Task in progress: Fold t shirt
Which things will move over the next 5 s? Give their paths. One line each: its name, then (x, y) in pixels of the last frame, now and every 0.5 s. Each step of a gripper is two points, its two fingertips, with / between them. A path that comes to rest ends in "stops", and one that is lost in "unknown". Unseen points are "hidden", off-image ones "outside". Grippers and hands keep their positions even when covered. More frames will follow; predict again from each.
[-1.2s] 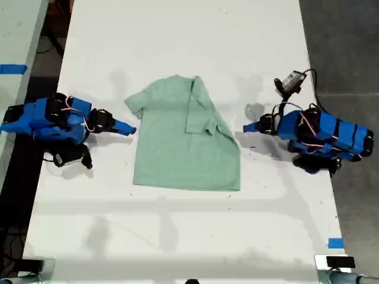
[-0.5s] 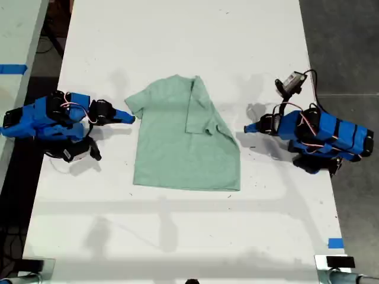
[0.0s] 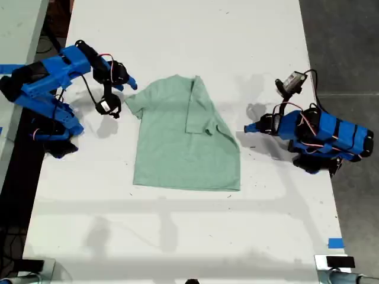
robot's left gripper: (131, 84)/(138, 83) (133, 95)/(139, 95) (147, 87)/(148, 87) (182, 110)/(183, 110) (172, 97)/(173, 97) (133, 95)/(133, 95) (135, 116)/(135, 116) stops

